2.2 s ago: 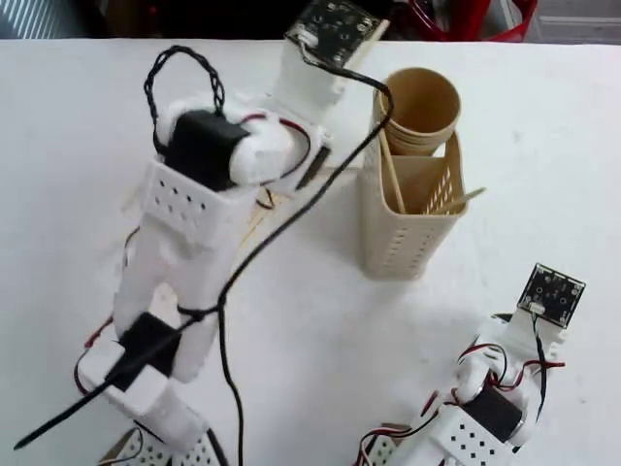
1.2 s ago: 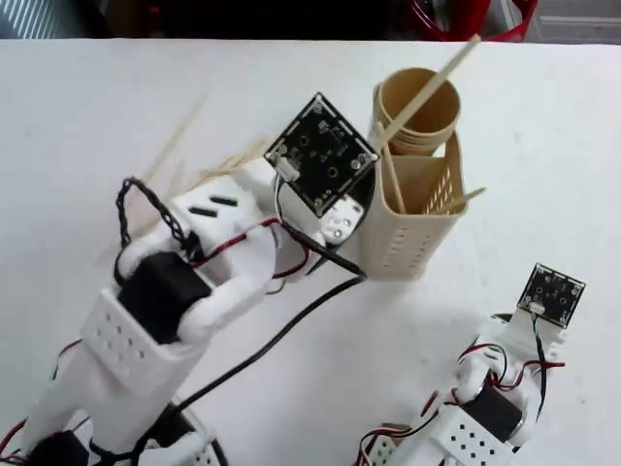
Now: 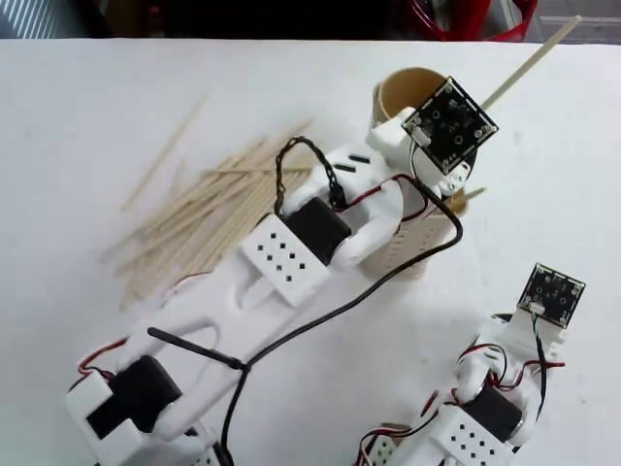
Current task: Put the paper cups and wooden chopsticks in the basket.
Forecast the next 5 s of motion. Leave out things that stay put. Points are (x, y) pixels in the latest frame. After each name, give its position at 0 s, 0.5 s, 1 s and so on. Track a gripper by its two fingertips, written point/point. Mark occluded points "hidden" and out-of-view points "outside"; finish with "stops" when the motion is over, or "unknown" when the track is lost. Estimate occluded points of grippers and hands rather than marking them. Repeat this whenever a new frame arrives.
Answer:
wooden chopstick: (480, 110) (446, 175) (428, 214) stops
wooden chopstick: hidden hidden (264, 220) (264, 220) (264, 220) (264, 220) (264, 220) (264, 220) (262, 220) (258, 219) (255, 170)
left gripper: (465, 117)/(472, 124) (434, 110)/(451, 123) (290, 123)/(312, 133) (205, 149)/(227, 154) (201, 170)/(222, 175) (211, 189)/(230, 195) (253, 197)/(268, 207) (259, 205)/(273, 215) (258, 211)/(268, 219) (252, 217)/(259, 222) (245, 178)/(252, 182)

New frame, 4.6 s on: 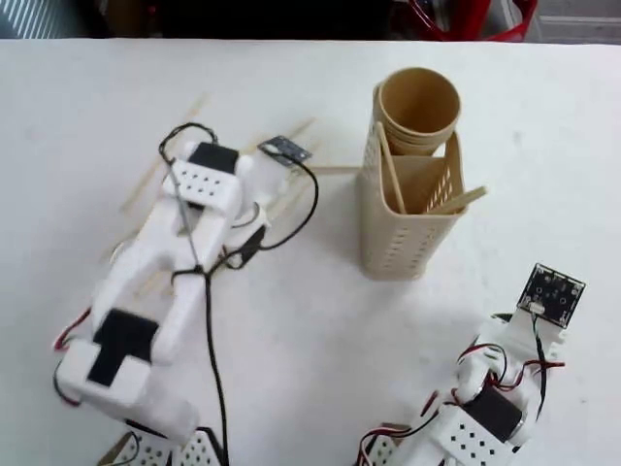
wooden chopstick: (257, 218) (254, 157) (384, 125) (491, 100) (465, 133) (427, 176) (412, 193) stops
left gripper: (251, 218)/(257, 222) (244, 168)/(250, 172) (368, 138)/(374, 143) (467, 117)/(474, 124) (405, 102)/(417, 110) (329, 79)/(347, 89) (166, 140)/(189, 143) (94, 202)/(115, 199) (69, 211)/(88, 205) (55, 230)/(72, 220) outside
right gripper: (501, 316)/(520, 322) (501, 316)/(520, 322) (501, 316)/(520, 322) (501, 316)/(520, 322) (501, 316)/(520, 322) (501, 316)/(520, 322) (487, 307)/(505, 312) (446, 281)/(466, 279) (384, 261)/(405, 249) (270, 215)/(289, 202) (245, 201)/(263, 191)

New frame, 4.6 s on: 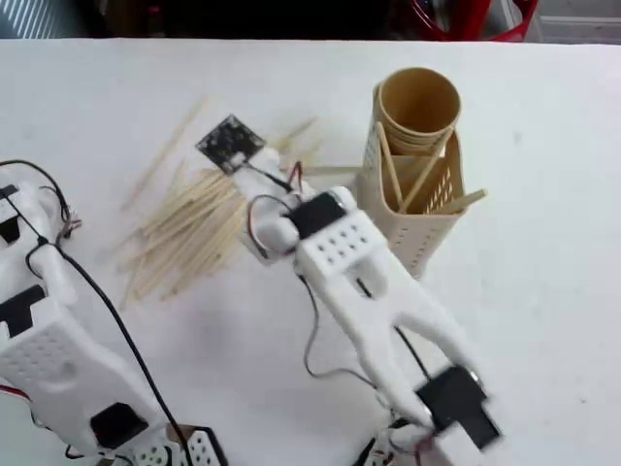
wooden chopstick: (260, 209) (257, 206) (254, 204) (251, 201) (249, 185) (254, 157) (286, 120) (432, 83) (441, 93) (407, 184) (396, 209)
wooden chopstick: (281, 170) (277, 169) (272, 169) (267, 168) (277, 158) (279, 169) (272, 203) stops
left gripper: (52, 234)/(69, 223) outside outside outside outside (50, 126)/(74, 123) (85, 191)/(110, 188) (111, 206)/(134, 204) (118, 206)/(141, 204) stops
right gripper: (244, 204)/(264, 191) (245, 201)/(262, 191) (246, 197)/(261, 190) (247, 194)/(259, 189) (247, 185)/(256, 181) (257, 173)/(266, 170) (291, 145)/(301, 142) (423, 82)/(438, 81) (428, 120)/(443, 120) (427, 137)/(465, 134) (447, 141)/(488, 139)

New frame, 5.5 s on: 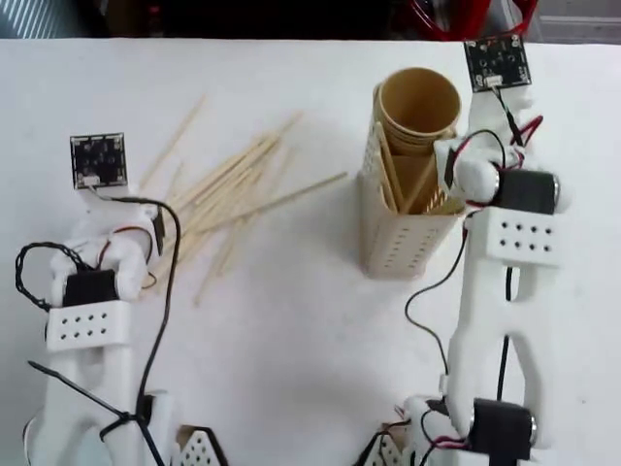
wooden chopstick: (272, 203) (272, 203) (272, 203) (272, 203) (272, 203) (272, 203) (273, 203) (276, 204) (282, 203) (283, 217) (287, 228)
right gripper: (466, 141)/(500, 141) (466, 134)/(500, 133) (466, 137)/(500, 136) (391, 143)/(430, 135) (334, 159)/(371, 148) (290, 180)/(318, 172) (283, 187)/(307, 182) (285, 191)/(307, 189) (289, 196)/(307, 196) (291, 199)/(302, 200) (294, 199)/(301, 200)

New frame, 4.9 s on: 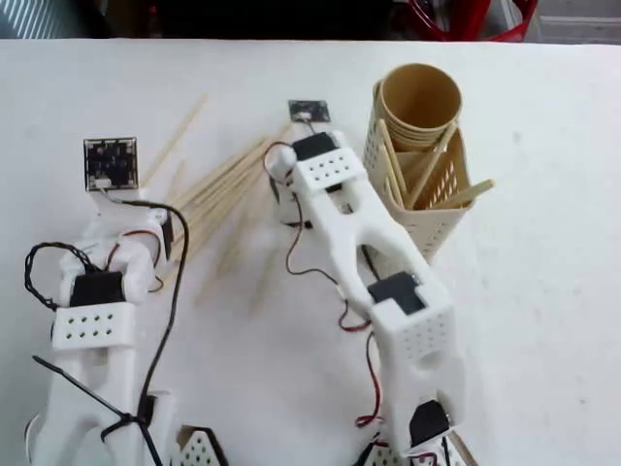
wooden chopstick: (279, 233) (316, 208) (404, 152) (453, 131) (428, 173) (420, 191) stops
left gripper: (130, 211)/(153, 210) (132, 212)/(155, 211) (136, 224)/(158, 223) (137, 227)/(158, 226) (123, 228)/(144, 225) (74, 234)/(95, 228) outside outside outside outside outside
right gripper: (290, 202)/(297, 203) (309, 189)/(317, 186) (397, 146)/(410, 146) (449, 124)/(462, 125) (437, 126)/(478, 119) (379, 151)/(427, 140) (330, 174)/(370, 162) (286, 195)/(318, 182) (242, 215)/(265, 203) (233, 220)/(254, 208) (231, 212)/(253, 204)

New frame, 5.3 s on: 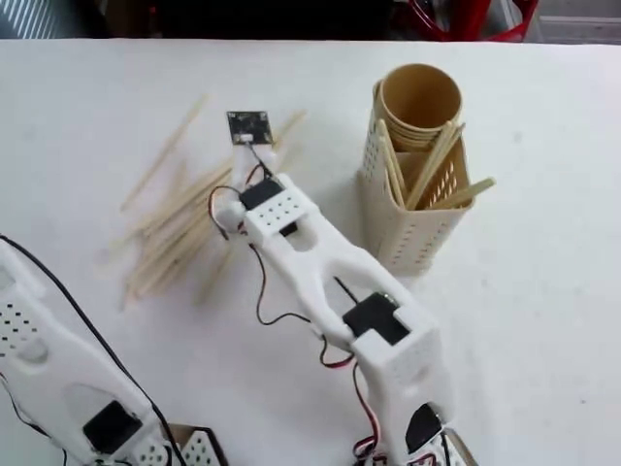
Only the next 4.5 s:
wooden chopstick: (435, 210) (435, 210) (435, 210) (435, 210) (435, 210) (435, 210) hidden hidden (435, 210) (415, 207)
wooden chopstick: (416, 190) (416, 190) (416, 190) (416, 190) (416, 190) (416, 190) hidden (416, 190) (416, 190) (402, 186)
wooden chopstick: (420, 192) (420, 192) (420, 192) (420, 192) (420, 192) (420, 192) hidden (420, 192) (420, 192) (406, 188)
wooden chopstick: (213, 221) (213, 221) (213, 221) (215, 219) (215, 196) (294, 128) (400, 99) (430, 100) (420, 163) (401, 190)
beige perforated basket: (412, 188) (412, 188) (412, 188) (412, 188) (412, 188) (412, 188) (412, 188) (412, 188) (412, 188) (391, 190)
stack of brown paper cups: (419, 107) (419, 107) (419, 107) (419, 107) (419, 107) (419, 107) (419, 107) (419, 107) (419, 107) (395, 107)
left gripper: outside outside outside outside outside (29, 209)/(48, 205) (56, 210)/(75, 209) (76, 231)/(96, 228) (81, 241)/(100, 237) (82, 243)/(101, 239)
right gripper: (230, 205)/(252, 201) (223, 208)/(244, 205) (226, 213)/(241, 213) (232, 204)/(240, 204) (215, 189)/(223, 186) (299, 170)/(309, 167) (395, 123)/(407, 123) (421, 125)/(432, 126) (430, 150)/(460, 147) (353, 177)/(391, 165)

